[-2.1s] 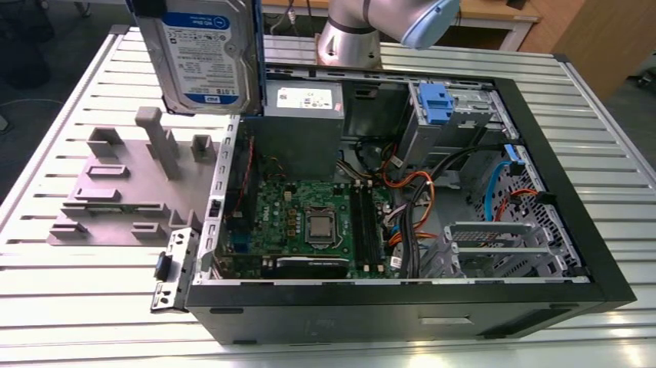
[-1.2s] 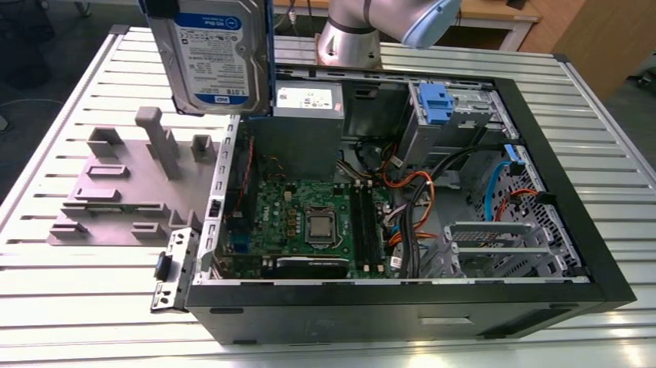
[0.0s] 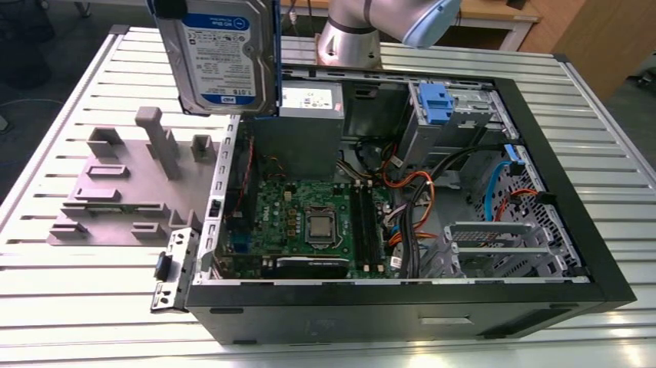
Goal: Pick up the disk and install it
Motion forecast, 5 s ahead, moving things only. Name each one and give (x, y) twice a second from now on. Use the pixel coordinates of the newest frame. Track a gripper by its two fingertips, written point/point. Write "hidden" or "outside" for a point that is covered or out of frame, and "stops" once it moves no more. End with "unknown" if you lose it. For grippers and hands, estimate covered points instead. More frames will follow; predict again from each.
hard disk in blue caddy: (220, 45) (223, 45) (224, 46) (226, 46) (227, 46) (229, 46) (236, 47) (241, 48) (243, 50) (246, 52) (248, 55)
gripper: (185, 6)/(178, 20) (187, 6)/(180, 20) (189, 6)/(182, 20) (190, 6)/(183, 20) (191, 6)/(185, 20) (193, 6)/(186, 20) (199, 7)/(193, 21) (206, 8)/(200, 22) (210, 10)/(204, 24) (211, 13)/(205, 27) (212, 14)/(207, 29)

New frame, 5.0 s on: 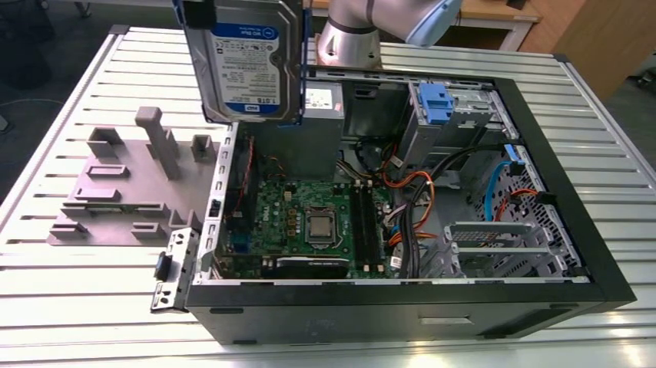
hard disk in blue caddy: (248, 55) (262, 57) (273, 59) (276, 60) (276, 65) (277, 69) (283, 71) (289, 73) (295, 75) (301, 77) (302, 79)
gripper: (212, 14)/(207, 29) (225, 16)/(220, 31) (238, 18)/(234, 33) (242, 20)/(238, 35) (242, 25)/(237, 40) (241, 29)/(237, 45) (241, 33)/(236, 50) (254, 36)/(250, 52) (266, 37)/(263, 53) stops

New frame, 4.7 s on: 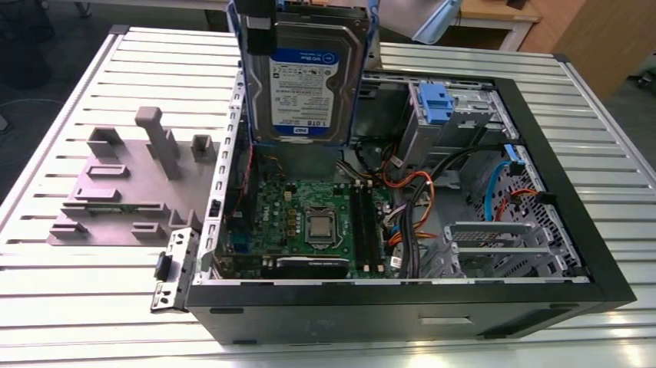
hard disk in blue caddy: (302, 78) (302, 81) (304, 84) (311, 88) (331, 90) (344, 91) (357, 91) (369, 92) (378, 93) (384, 95) (386, 98)
gripper: (269, 38)/(266, 54) (269, 40)/(266, 57) (269, 44)/(266, 62) (277, 48)/(275, 65) (295, 49)/(294, 66) (313, 50)/(313, 67) (325, 51)/(326, 68) (337, 51)/(339, 69) (348, 52)/(350, 69) (355, 53)/(358, 70) (357, 57)/(360, 74)

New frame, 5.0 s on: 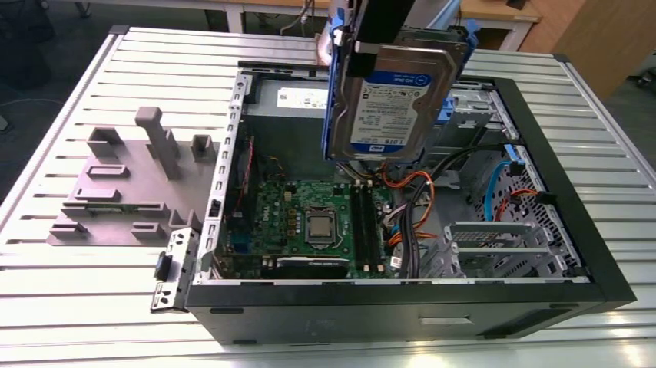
hard disk in blue caddy: (386, 98) (389, 104) (391, 110) (392, 111) (391, 109) (390, 108) (389, 106) (389, 103) (388, 101) stops
gripper: (357, 57)/(360, 74) (362, 72)/(365, 91) (362, 72)/(365, 91) (362, 70)/(365, 89) (362, 70)/(365, 88) (362, 70)/(365, 88) (361, 65)/(364, 83) (360, 61)/(363, 79) stops

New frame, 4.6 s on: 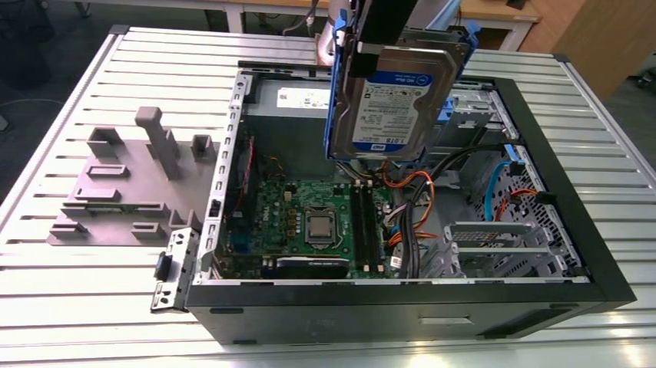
hard disk in blue caddy: (387, 98) (387, 97) (387, 96) (387, 95) (387, 97) (389, 102) (393, 106) (397, 108) (402, 109) (404, 114) (406, 121)
gripper: (360, 58)/(362, 76) (359, 57)/(362, 74) (359, 56)/(362, 73) (359, 55)/(362, 72) (359, 57)/(362, 74) (360, 62)/(363, 80) (362, 66)/(365, 84) (371, 67)/(375, 85) (375, 68)/(378, 86) (375, 73)/(379, 92) (377, 80)/(381, 99)

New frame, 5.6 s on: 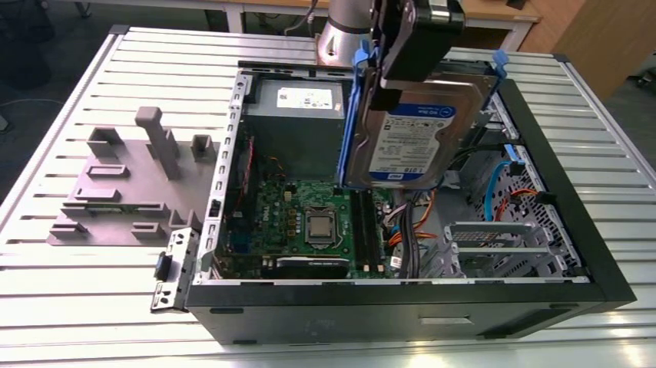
hard disk in blue caddy: (408, 128) (418, 128) (427, 129) (433, 132) (438, 138) (449, 151) (466, 159) (484, 164) (497, 168) (507, 172) (518, 175)
gripper: (379, 86)/(383, 106) (387, 88)/(391, 108) (397, 88)/(402, 108) (405, 89)/(410, 109) (408, 96)/(413, 117) (415, 110)/(421, 132) (436, 117)/(444, 140) (456, 123)/(466, 145) (476, 128)/(486, 151) (493, 133)/(504, 156) (501, 136)/(513, 159)

